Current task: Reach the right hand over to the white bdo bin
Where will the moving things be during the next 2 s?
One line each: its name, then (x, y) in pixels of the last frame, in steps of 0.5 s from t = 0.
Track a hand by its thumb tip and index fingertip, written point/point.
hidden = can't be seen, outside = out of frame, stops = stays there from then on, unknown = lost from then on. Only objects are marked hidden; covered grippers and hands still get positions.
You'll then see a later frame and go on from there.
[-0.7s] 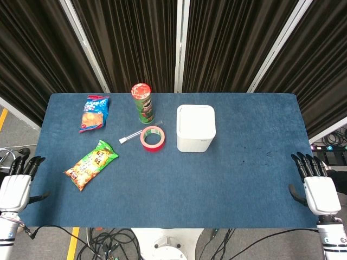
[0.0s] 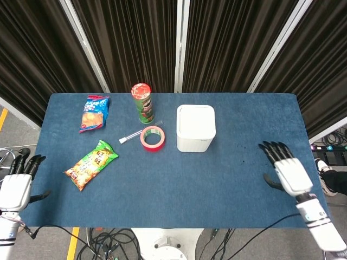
white lidded bin: (196, 128) (191, 126) (189, 125) (187, 122) (187, 119)
left robot hand: (50, 191)/(45, 157) (46, 192)/(40, 158) stops
right robot hand: (264, 174)/(259, 145) (215, 152)/(203, 133) (209, 148)/(197, 131) (212, 145)/(201, 123) (246, 159)/(241, 131)

